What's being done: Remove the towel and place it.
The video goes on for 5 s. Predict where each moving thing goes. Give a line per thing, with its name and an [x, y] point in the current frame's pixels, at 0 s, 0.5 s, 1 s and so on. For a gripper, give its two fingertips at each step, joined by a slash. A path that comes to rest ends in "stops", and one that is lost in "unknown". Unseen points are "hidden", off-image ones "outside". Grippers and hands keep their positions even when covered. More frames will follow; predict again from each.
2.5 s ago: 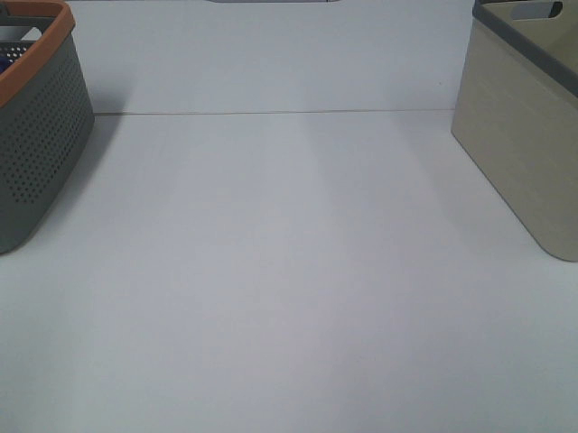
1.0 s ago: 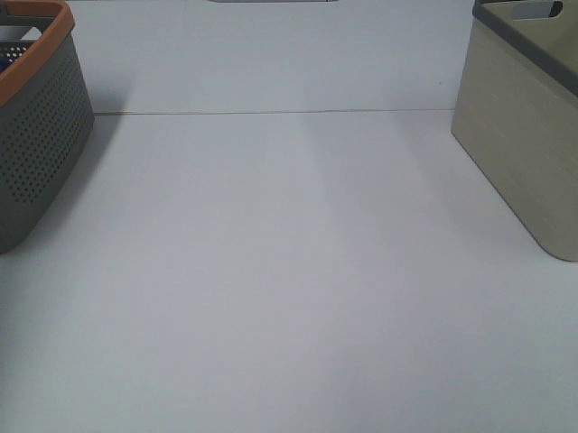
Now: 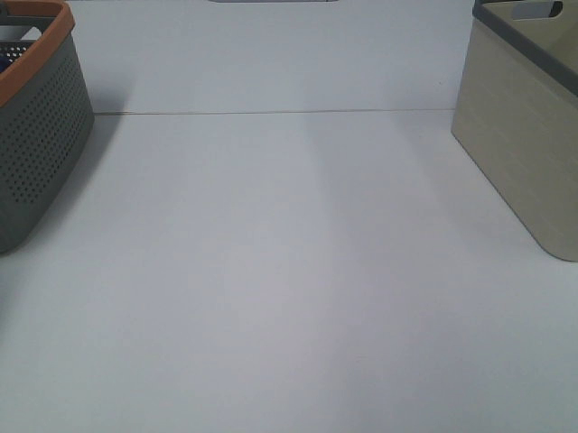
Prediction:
brown towel: hidden hidden hidden hidden hidden hidden hidden [6, 6] [22, 31] [131, 55] [239, 80]

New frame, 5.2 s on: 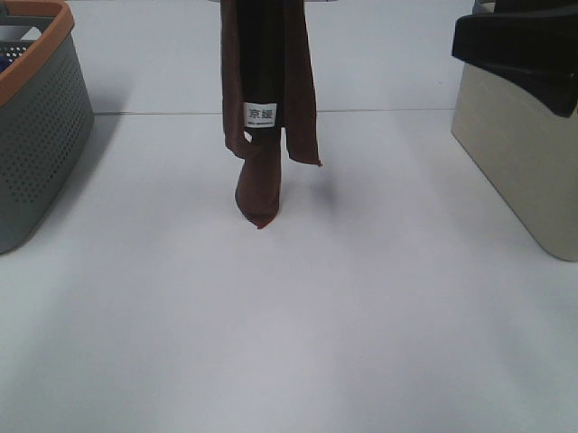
brown towel: [267, 90] [293, 103] [293, 102] [291, 100] [284, 100] [285, 100] [287, 100] [283, 101] [285, 104] [283, 102] [273, 73]
right gripper: [453, 38]/[495, 14] [408, 68]/[437, 46] [359, 92]/[396, 65] [309, 115]/[355, 84] [300, 133]/[340, 101] [308, 146]/[339, 116] [302, 150]/[329, 123] [302, 147]/[315, 134] [329, 120]/[331, 115] [359, 89]/[362, 86] outside

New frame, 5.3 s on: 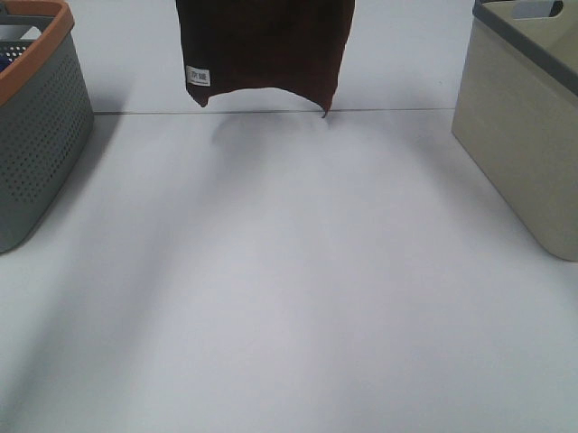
brown towel: [265, 45] [279, 99] [286, 145] [292, 190] [293, 212] [297, 234] stops
left gripper: outside [204, 65]/[211, 67] [191, 144]/[198, 147] [178, 222]/[185, 224] [166, 258]/[173, 260] [165, 258]/[178, 264] [155, 239]/[179, 254] [122, 178]/[160, 193] [89, 117]/[142, 131] [67, 76]/[129, 90] outside
right gripper: outside [364, 104]/[371, 106] [389, 172]/[397, 174] [413, 238]/[421, 240] [407, 265]/[418, 266] [398, 269]/[419, 263] [394, 247]/[436, 235] [403, 160]/[455, 153] [412, 72]/[475, 72] [418, 14]/[488, 18] outside

